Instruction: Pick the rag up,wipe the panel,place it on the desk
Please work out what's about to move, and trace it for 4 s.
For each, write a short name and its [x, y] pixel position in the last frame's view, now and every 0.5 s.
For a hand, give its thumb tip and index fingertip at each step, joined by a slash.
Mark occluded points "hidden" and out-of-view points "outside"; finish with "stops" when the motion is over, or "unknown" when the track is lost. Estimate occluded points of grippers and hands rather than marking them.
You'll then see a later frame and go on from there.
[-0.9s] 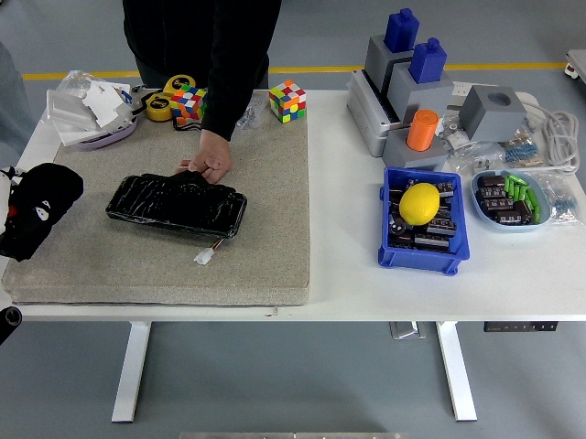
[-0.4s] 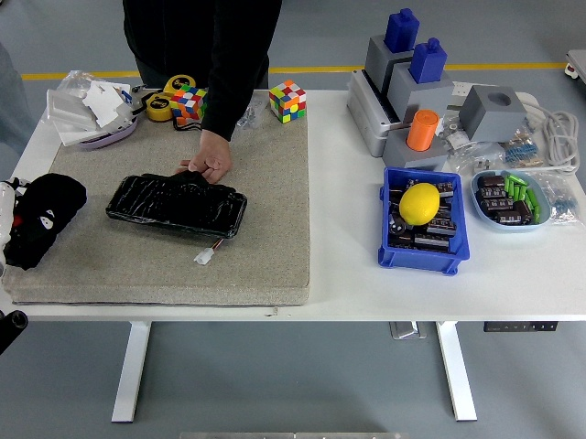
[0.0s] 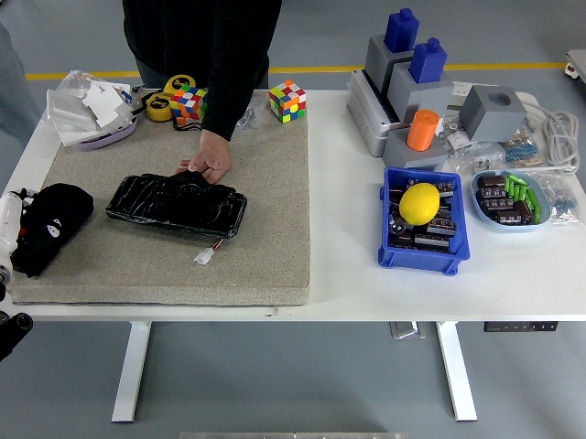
left robot hand: [60, 221]/[45, 195] [70, 227]/[49, 201] [77, 200]/[44, 179] [73, 167]/[34, 149] [64, 145]/[23, 129] [66, 133]/[22, 107] [57, 139]/[13, 110] [59, 142]/[16, 112] [60, 145]/[18, 113]

